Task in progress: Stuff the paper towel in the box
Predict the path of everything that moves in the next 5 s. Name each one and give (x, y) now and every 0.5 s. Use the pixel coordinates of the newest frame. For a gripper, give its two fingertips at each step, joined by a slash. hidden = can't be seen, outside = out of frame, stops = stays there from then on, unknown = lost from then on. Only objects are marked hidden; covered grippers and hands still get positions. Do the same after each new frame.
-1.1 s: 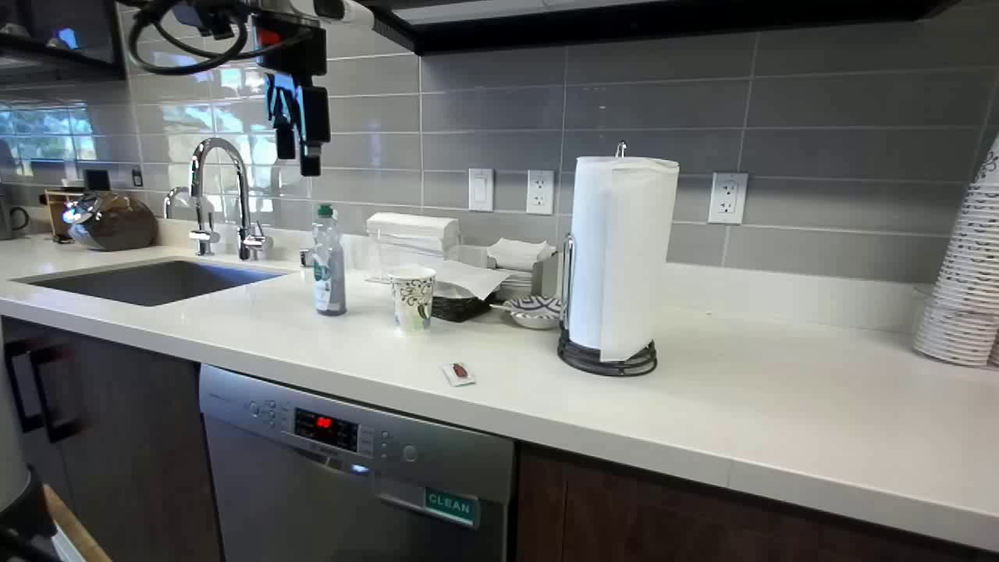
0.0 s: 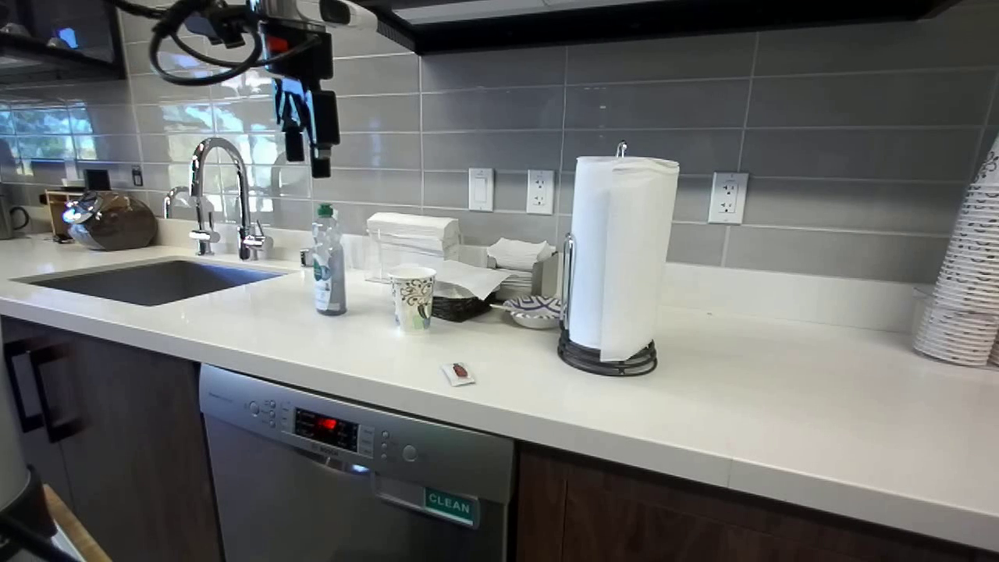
gripper: (324, 179)/(299, 165) (381, 195)/(348, 186) (446, 205)/(410, 199) (464, 231)/(429, 224) (465, 226)/(430, 220) (468, 245)/(434, 239) (471, 263)/(439, 256) (470, 273)/(438, 266) (466, 273)/(433, 267) (470, 276)/(437, 271) (467, 284)/(434, 279)

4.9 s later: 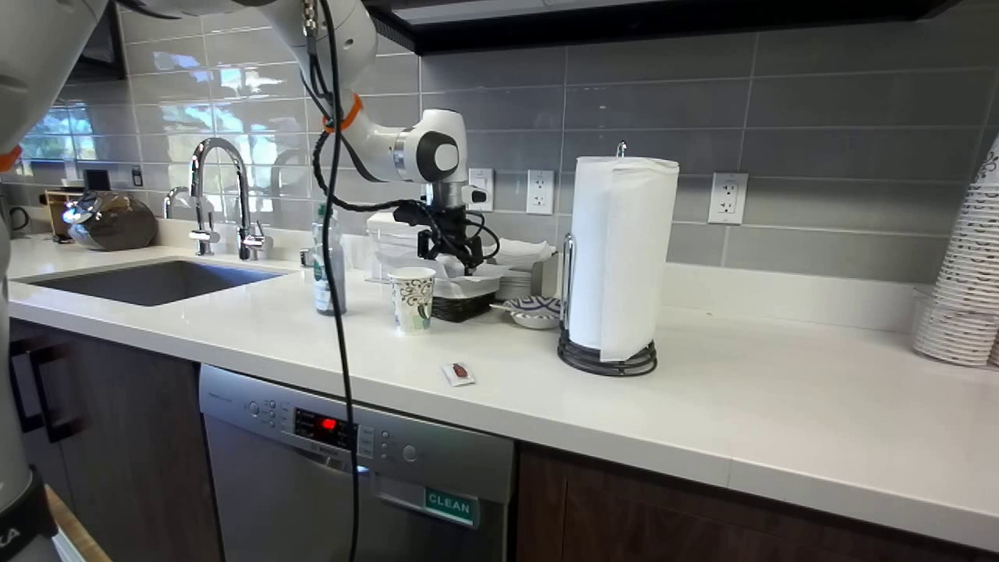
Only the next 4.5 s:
gripper: (468, 282)/(435, 277) (464, 288)/(431, 283) (465, 292)/(433, 287) (466, 298)/(434, 293) (465, 297)/(432, 291) (456, 276)/(423, 273) (459, 252)/(426, 250) (458, 229)/(424, 228) (449, 219)/(416, 217) (452, 197)/(420, 195)

